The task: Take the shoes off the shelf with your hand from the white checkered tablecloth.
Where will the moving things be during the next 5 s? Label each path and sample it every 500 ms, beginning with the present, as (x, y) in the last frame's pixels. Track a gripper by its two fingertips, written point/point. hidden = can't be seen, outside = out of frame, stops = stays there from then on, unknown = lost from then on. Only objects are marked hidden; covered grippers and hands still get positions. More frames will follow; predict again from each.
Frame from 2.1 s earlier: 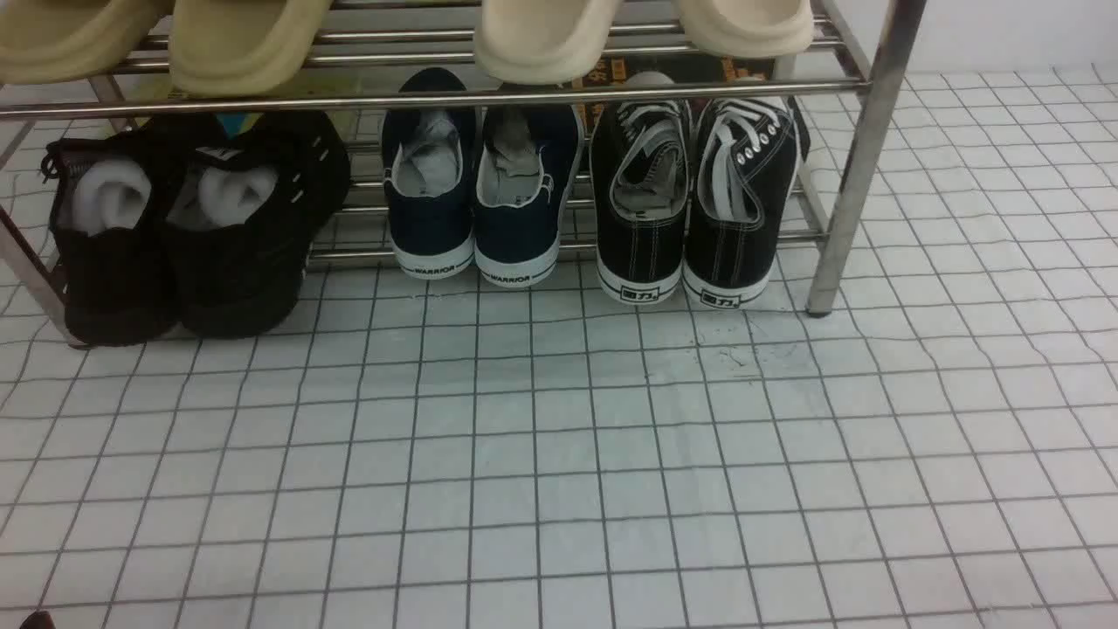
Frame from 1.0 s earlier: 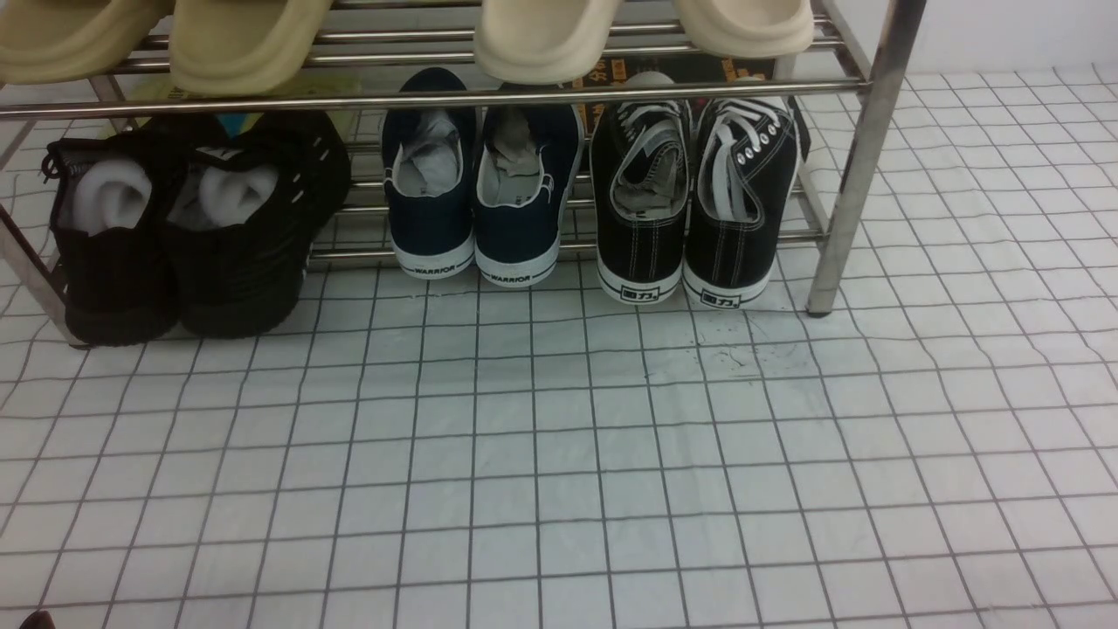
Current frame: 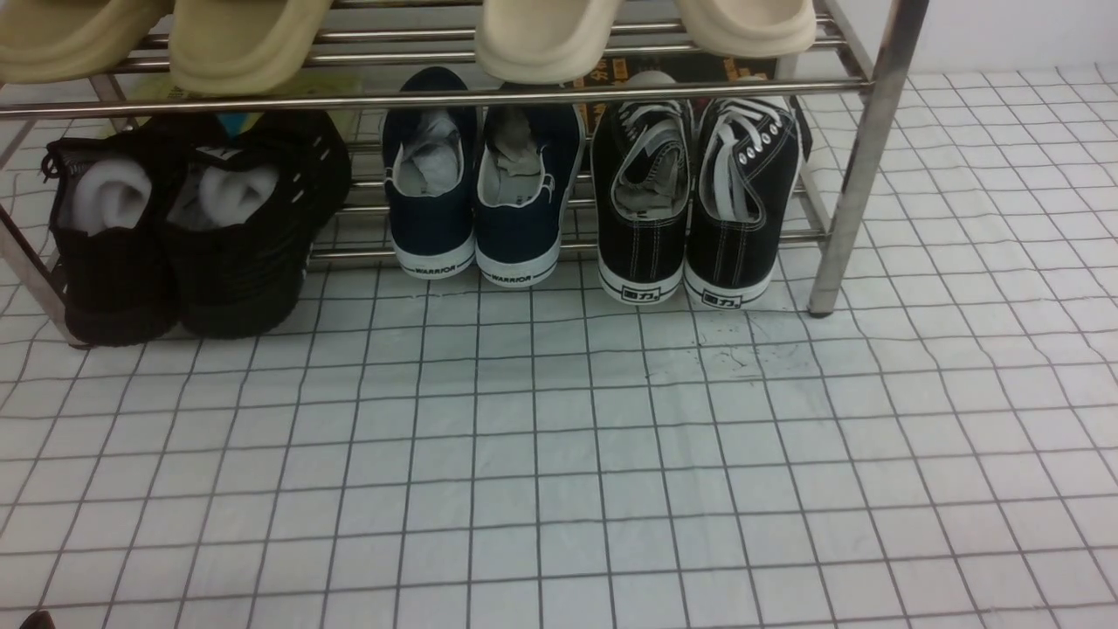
black canvas sneaker with white laces: (639, 189) (639, 189) (639, 189) (639, 189) (640, 188) (648, 188) (676, 236) (709, 383) (704, 480) (681, 431) (671, 434)
robot's right gripper: outside (1093, 544)/(1098, 545) (728, 323)/(764, 319) (600, 214)/(657, 197) (597, 232)/(621, 222) (624, 183)/(626, 182) (669, 217)/(672, 216) (713, 346)/(716, 344) (672, 483)/(675, 480) (646, 447)/(651, 444) (626, 366)/(683, 334)

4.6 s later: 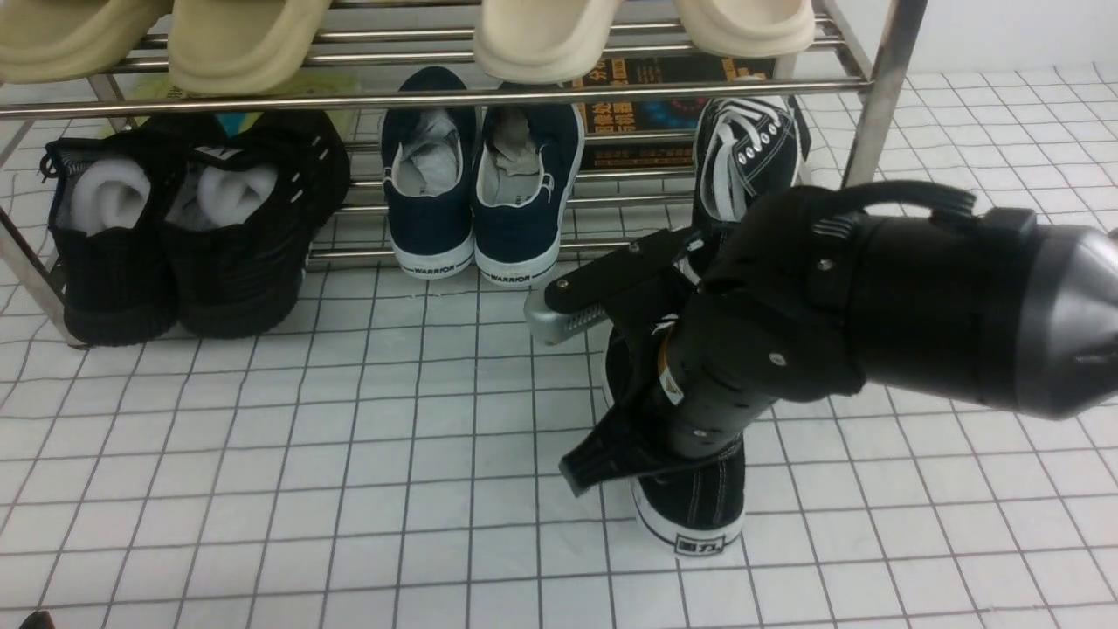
black canvas sneaker with white laces: (676, 421) (669, 437) (666, 447) stops
black canvas sneaker with white laces: (742, 194) (742, 194) (739, 197) (753, 208) (839, 296) (866, 384) (830, 408) (802, 429) (792, 451) stops
robot's right gripper: (641, 454)/(650, 449) (642, 306)/(702, 276) (678, 209)/(734, 193) (694, 232)/(701, 230) (832, 284)/(835, 283) (844, 427)/(848, 425) (770, 448)/(774, 446) (765, 476)/(769, 473) (758, 483)/(779, 468) (863, 455)/(903, 427) outside

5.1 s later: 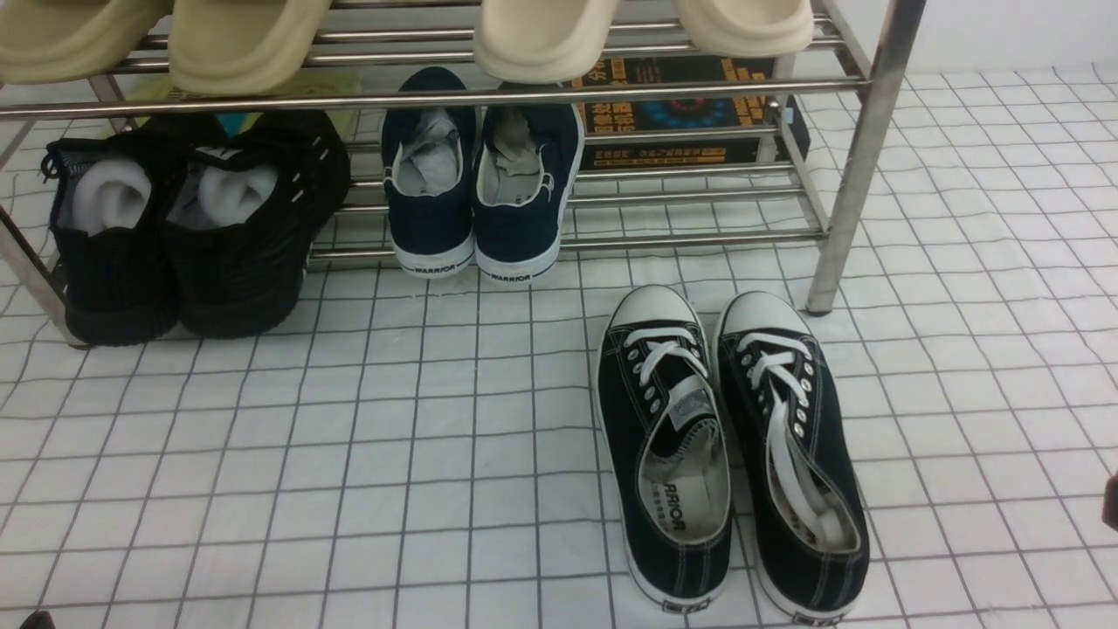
robot's right gripper: (1114, 506)/(1114, 506) (1074, 506)/(1075, 505) (1073, 506)/(1076, 504) (1098, 563)/(1102, 561) outside outside outside stops

